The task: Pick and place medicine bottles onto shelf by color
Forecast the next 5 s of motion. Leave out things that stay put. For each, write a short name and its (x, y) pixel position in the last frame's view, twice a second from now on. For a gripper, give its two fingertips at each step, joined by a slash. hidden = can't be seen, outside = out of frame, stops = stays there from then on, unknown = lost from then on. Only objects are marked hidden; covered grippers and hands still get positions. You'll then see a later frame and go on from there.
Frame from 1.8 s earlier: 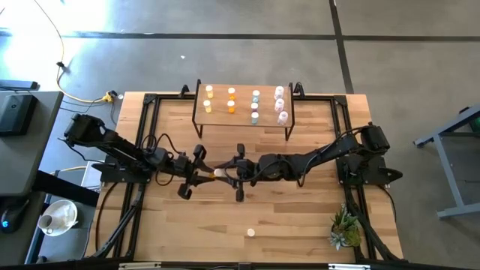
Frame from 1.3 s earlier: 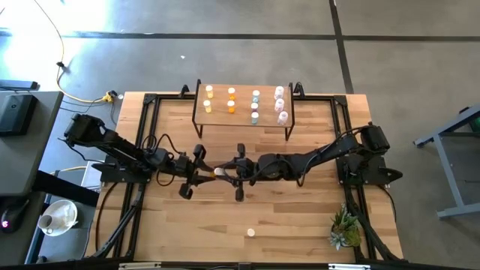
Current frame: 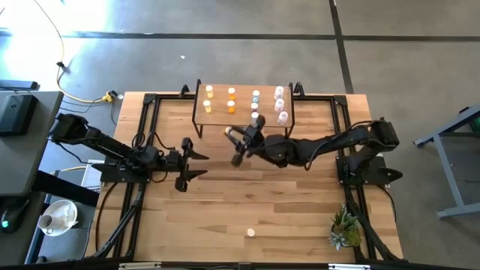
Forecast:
orange medicine bottle: (228, 132) (229, 125) (231, 118) stops
robot's right gripper: (225, 133)/(228, 128) (230, 111)/(234, 108) (228, 118)/(232, 114) stops

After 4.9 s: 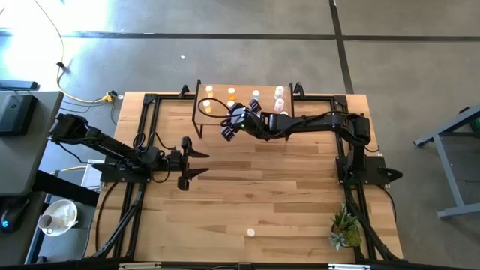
robot's right gripper: (227, 116)/(232, 111) (227, 116)/(232, 112) (227, 115)/(232, 111) (226, 117)/(231, 113) (228, 114)/(232, 110) (227, 114)/(232, 110) (226, 111)/(231, 107) (224, 116)/(229, 112) (235, 146)/(238, 139) (257, 170)/(260, 164) (268, 199)/(270, 192)

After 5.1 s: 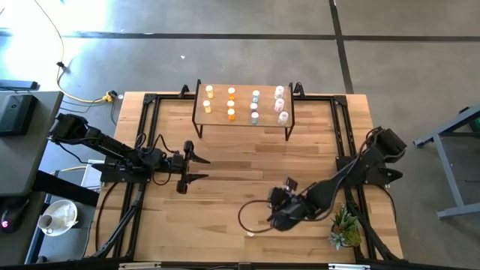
yellow medicine bottle: (251, 232) (251, 232) (251, 232) (251, 232) (251, 232) (248, 228) (241, 218) (232, 205) (222, 189) (215, 181) (211, 180)
robot's left gripper: (211, 164)/(209, 176) (211, 164)/(209, 175) (211, 163)/(209, 175) (211, 163)/(209, 175) (211, 163)/(209, 175) (211, 164)/(209, 175) (212, 174)/(209, 185) (207, 175)/(204, 185) (212, 175)/(210, 186) stops
robot's right gripper: (268, 205)/(271, 198) (270, 222)/(272, 215) (263, 237)/(265, 227) (255, 237)/(257, 227) (248, 235)/(250, 226) (247, 235)/(248, 230) (241, 228)/(242, 224) (230, 210)/(231, 207) (219, 194)/(220, 191) (208, 185)/(209, 182) (207, 185)/(208, 181)

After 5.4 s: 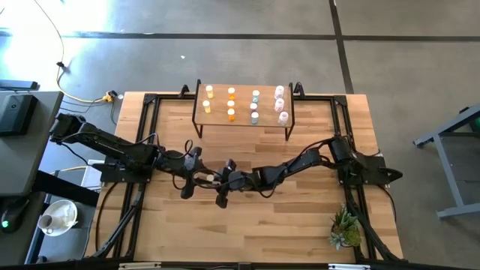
yellow medicine bottle: (210, 179) (210, 178) (211, 173) (209, 159) (205, 141) (202, 123) (204, 117) stops
robot's left gripper: (214, 175)/(212, 182) (214, 175)/(213, 181) (215, 171)/(214, 177) (211, 154)/(210, 160) (208, 143)/(208, 149) (203, 119)/(205, 125) (206, 113)/(208, 118) (206, 111)/(208, 116) (205, 110)/(208, 115) (206, 107)/(209, 114) (204, 106)/(208, 113)
robot's right gripper: (207, 185)/(208, 181) (207, 185)/(209, 180) (209, 184)/(212, 175) (212, 174)/(216, 165) (216, 165)/(220, 156) (221, 158)/(225, 148) stops

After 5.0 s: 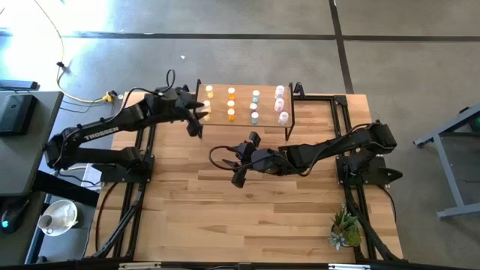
robot's left gripper: (204, 106)/(208, 113) (200, 118)/(201, 126) (196, 144)/(194, 152) (193, 155)/(191, 163) stops
robot's right gripper: (223, 159)/(227, 150) (236, 156)/(239, 145) (255, 157)/(257, 147) (270, 160)/(272, 151) (281, 130)/(287, 123) (282, 125)/(288, 119) (281, 123)/(287, 117) (280, 123)/(285, 118) (279, 136)/(282, 128) (278, 137)/(282, 130) (276, 131)/(280, 125)

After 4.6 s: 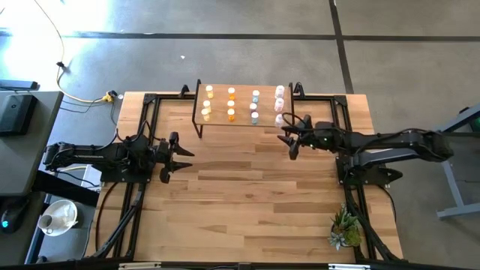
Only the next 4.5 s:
robot's right gripper: (277, 136)/(281, 129) (276, 130)/(280, 123) (274, 145)/(275, 137) (274, 157)/(275, 149) (277, 164)/(278, 155) (294, 163)/(293, 154) (293, 165)/(292, 156) stops

